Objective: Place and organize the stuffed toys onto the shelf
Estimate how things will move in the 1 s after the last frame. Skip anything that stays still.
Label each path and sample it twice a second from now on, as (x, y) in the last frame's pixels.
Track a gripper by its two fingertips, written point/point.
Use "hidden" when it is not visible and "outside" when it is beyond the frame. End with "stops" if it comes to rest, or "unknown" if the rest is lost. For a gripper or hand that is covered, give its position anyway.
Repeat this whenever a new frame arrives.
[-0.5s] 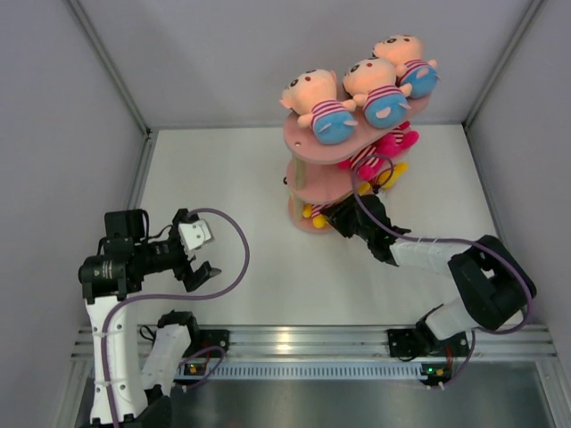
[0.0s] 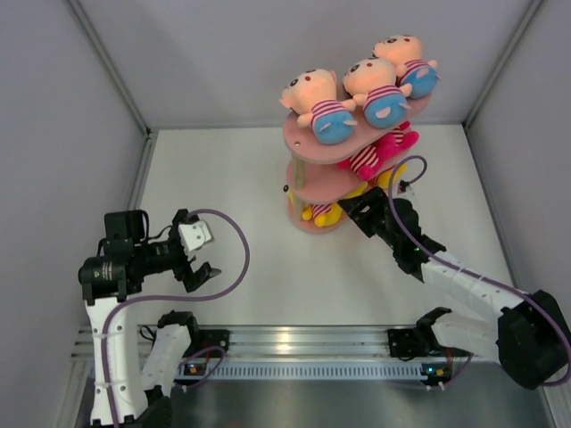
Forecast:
robot's left gripper: (206, 237)/(220, 271) (194, 243)/(216, 269) (191, 245)/(215, 264)
robot's right gripper: (340, 201)/(351, 213) (387, 220)/(412, 235) (434, 231)/(460, 252)

